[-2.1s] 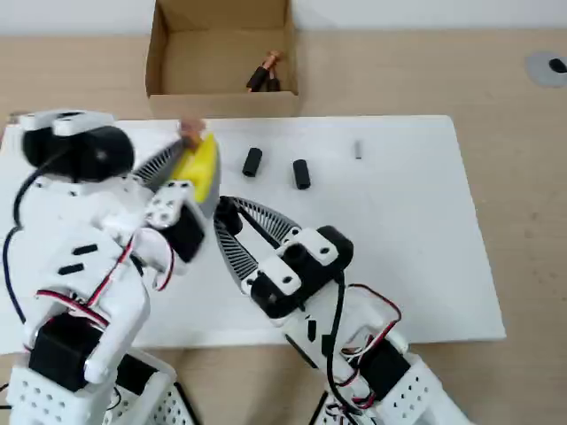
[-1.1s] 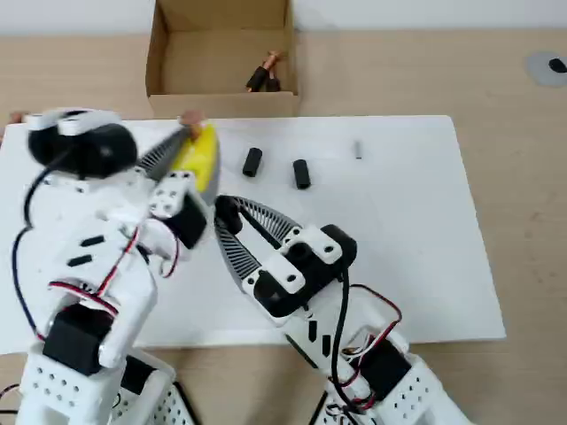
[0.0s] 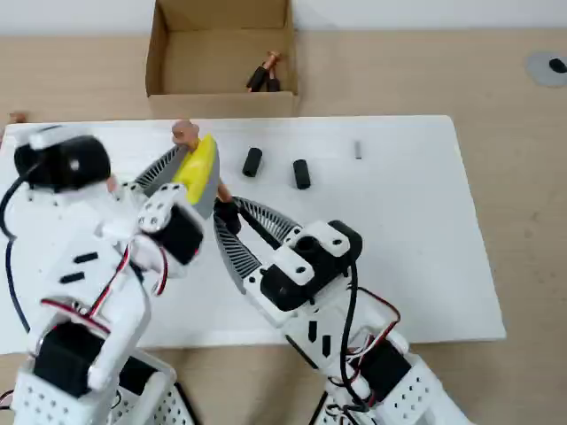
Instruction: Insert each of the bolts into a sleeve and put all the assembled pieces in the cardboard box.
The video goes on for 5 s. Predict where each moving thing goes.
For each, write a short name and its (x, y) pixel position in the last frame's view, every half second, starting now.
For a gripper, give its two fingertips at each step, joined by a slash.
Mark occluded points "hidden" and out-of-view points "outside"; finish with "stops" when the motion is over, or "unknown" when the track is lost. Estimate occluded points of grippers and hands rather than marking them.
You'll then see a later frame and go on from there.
copper-coloured bolt: (204, 163) (201, 175) (203, 174) (208, 169) (213, 171) (215, 189) (236, 186) (252, 127) (259, 42) hidden hidden
black sleeve: (228, 216) (228, 217) (228, 217) (229, 216) (230, 216) (230, 219) (244, 203) (255, 139) (260, 56) hidden hidden
left gripper: (186, 144)/(209, 135) (183, 157)/(208, 149) (184, 155)/(210, 148) (190, 149)/(215, 142) (196, 152)/(220, 145) (198, 171)/(226, 164) (171, 171)/(206, 163) (125, 182)/(165, 171) (83, 201)/(124, 187) (86, 211)/(127, 200) (90, 224)/(131, 214)
right gripper: (214, 213)/(233, 197) (214, 215)/(231, 197) (214, 215)/(231, 197) (216, 213)/(232, 197) (217, 214)/(234, 197) (220, 216)/(237, 198) (231, 201)/(252, 187) (241, 135)/(264, 126) (246, 54)/(270, 47) (247, 59)/(269, 54) (247, 64)/(270, 60)

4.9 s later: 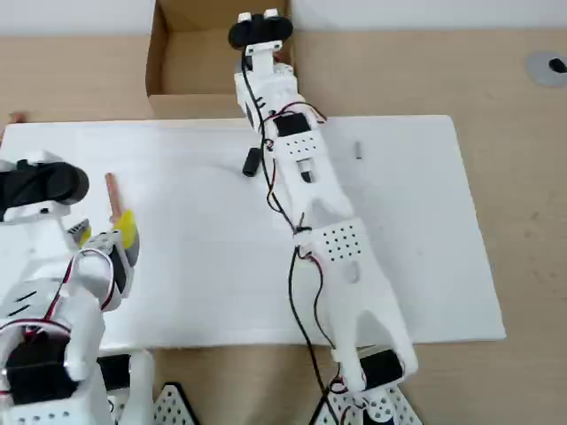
copper-coloured bolt: (114, 200) (114, 200) (114, 200) hidden hidden hidden (119, 189) (109, 184) (97, 170) (92, 163) (92, 163)
left gripper: (88, 220)/(129, 210) (93, 226)/(133, 214) (81, 198)/(115, 184) (95, 225)/(120, 188) (99, 231)/(120, 209) (96, 221)/(112, 221) (87, 202)/(97, 215) (82, 197)/(96, 210) (82, 195)/(103, 208) (63, 172)/(77, 195) (59, 164)/(69, 189)
right gripper: (248, 64)/(268, 60) (248, 69)/(279, 64) (259, 76)/(292, 70) (281, 85)/(313, 78) (287, 87)/(319, 80) (289, 87)/(321, 80) (289, 87)/(321, 80) (286, 89)/(318, 82) stops

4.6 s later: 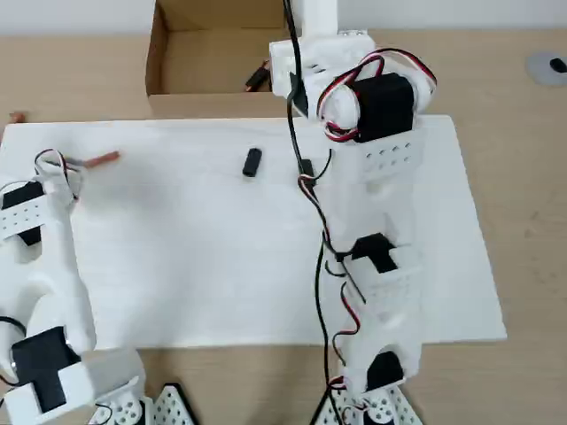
copper-coloured bolt: (92, 163) (92, 163) (92, 163) (93, 168) (93, 176) (94, 183) (78, 170) (83, 176) (78, 190) (78, 184) (74, 209)
left gripper: (58, 166)/(69, 192) (59, 163)/(68, 188) (60, 159)/(68, 185) (65, 161)/(72, 185) (73, 168)/(79, 187) (82, 174)/(86, 190) (66, 160)/(76, 160) (74, 166)/(88, 165) (72, 170)/(89, 168) (68, 176)/(86, 176) (64, 204)/(81, 205)
right gripper: (284, 89)/(316, 82) (283, 93)/(314, 86) (281, 96)/(313, 89) (280, 97)/(312, 90) (280, 97)/(312, 90) (280, 97)/(312, 90) (271, 106)/(305, 100) (262, 135)/(297, 129) (258, 150)/(297, 144) (244, 166)/(283, 157) (246, 171)/(284, 163)

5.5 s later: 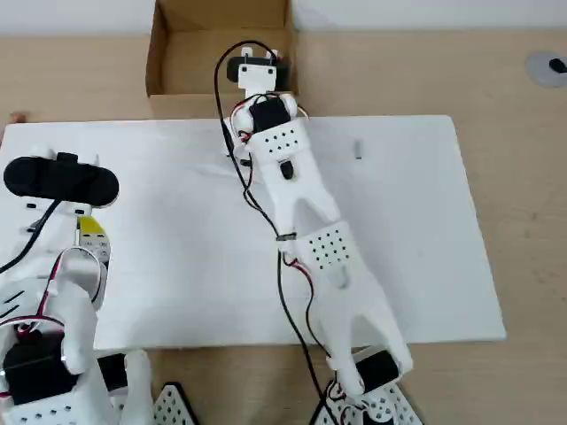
copper-coloured bolt: hidden hidden (82, 228) (84, 234) (84, 234) (84, 234) (48, 215) hidden hidden (67, 137) (92, 156)
black sleeve: (287, 171) (288, 170) (344, 205) (394, 227) (422, 244) (438, 256) (454, 265) (469, 273) (476, 277) (482, 281) (486, 284)
white paper sheet: (229, 250) (227, 261) stops
left gripper: (68, 216)/(83, 216) (68, 216)/(83, 216) (72, 225)/(86, 226) (75, 232)/(89, 233) (75, 232)/(89, 233) (75, 232)/(89, 233) (37, 208)/(55, 207) (5, 165)/(11, 159) (27, 142)/(40, 133) (53, 135)/(73, 124) (77, 154)/(100, 144)
right gripper: (251, 164)/(285, 158) (268, 159)/(302, 155) (271, 162)/(301, 155) (268, 175)/(293, 165) (268, 175)/(287, 167) (267, 172)/(285, 166) (263, 148)/(282, 141) (220, 164)/(238, 155) (214, 188)/(232, 177) (210, 204)/(229, 192) (182, 206)/(200, 193)

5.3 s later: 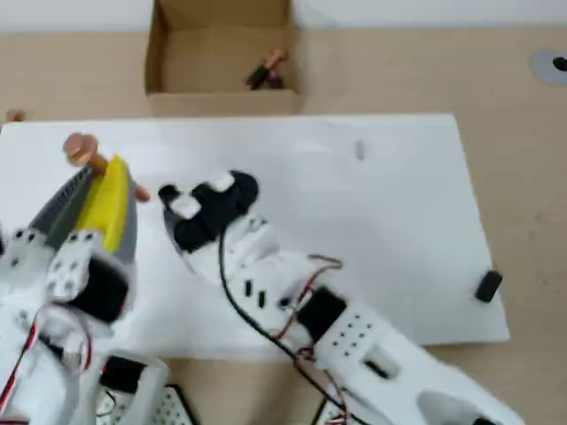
copper-coloured bolt: (106, 167) (129, 165) (134, 164) (128, 164) (128, 160) (127, 151) (133, 160) (151, 199) (165, 239) stops
black sleeve: (172, 198) (173, 195) (171, 190) (167, 185) (164, 188) (160, 195) (162, 194) (167, 188) (182, 175) (195, 169) (208, 170)
left gripper: (91, 166)/(116, 156) (114, 159)/(138, 152) (120, 156)/(142, 150) (115, 155)/(136, 149) (117, 155)/(136, 149) (118, 148)/(135, 143) (122, 150)/(136, 147) (131, 166)/(140, 165) (130, 173)/(138, 171) (113, 177)/(127, 174) (126, 209)/(151, 193)
right gripper: (165, 207)/(183, 193) (165, 203)/(183, 189) (162, 199)/(181, 184) (158, 194)/(178, 179) (155, 196)/(173, 180) (153, 203)/(168, 186) (155, 201)/(170, 184) (159, 195)/(177, 178) (168, 182)/(191, 169) (183, 176)/(205, 163) (197, 178)/(218, 164)

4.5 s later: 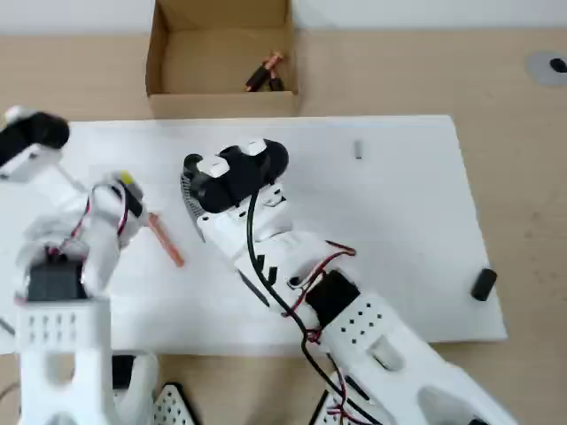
copper-coloured bolt: (165, 239) (165, 239) (164, 239) (164, 239) (158, 233) (155, 184) (161, 153) (168, 165) (164, 177) (152, 179) (152, 179)
black sleeve: (195, 169) (208, 170) (208, 170) (208, 170) (208, 170) hidden hidden hidden hidden hidden hidden
white paper sheet: (225, 263) (225, 263) (225, 263) (225, 263) (224, 253) stops
left gripper: (113, 177)/(127, 174) (126, 209)/(151, 193) (133, 220)/(155, 206) (140, 231)/(159, 219) (138, 224)/(155, 215) (138, 157)/(154, 149) (147, 122)/(164, 116) (153, 145)/(173, 142) (141, 159)/(164, 153) (130, 160)/(155, 155) (129, 158)/(154, 154)
right gripper: (183, 176)/(205, 163) (197, 178)/(218, 164) (197, 178)/(218, 164) (197, 178)/(218, 164) (197, 178)/(218, 164) (187, 190)/(207, 175) (180, 199)/(200, 185) (181, 200)/(200, 186) (182, 204)/(201, 189) (180, 202)/(200, 188) (173, 215)/(188, 198)

